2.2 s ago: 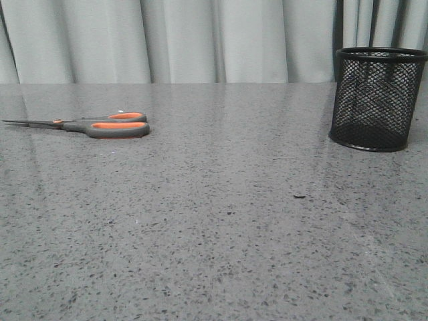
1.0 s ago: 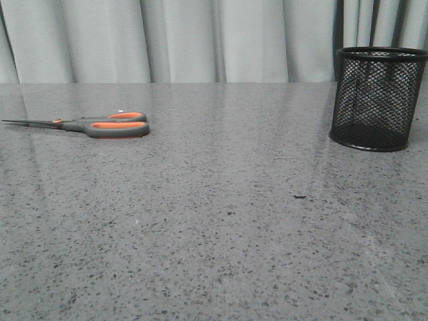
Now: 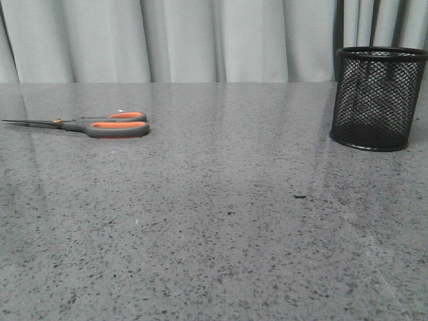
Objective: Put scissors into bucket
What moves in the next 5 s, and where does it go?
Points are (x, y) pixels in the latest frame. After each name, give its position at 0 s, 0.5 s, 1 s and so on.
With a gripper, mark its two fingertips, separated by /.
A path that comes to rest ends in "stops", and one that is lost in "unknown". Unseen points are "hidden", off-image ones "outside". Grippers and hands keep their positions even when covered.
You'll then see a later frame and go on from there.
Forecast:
robot's left gripper: outside outside (8, 50)/(4, 60) (63, 92)/(53, 104) (70, 119)/(60, 130) (76, 119)/(67, 131) (80, 127)/(75, 132) (71, 53)/(69, 58) outside outside outside

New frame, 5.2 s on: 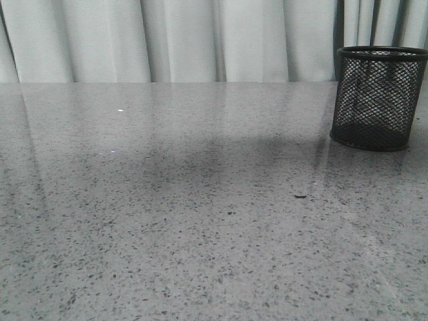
grey and orange scissors: hidden hidden hidden hidden (411, 30) (397, 51) (403, 64) stops

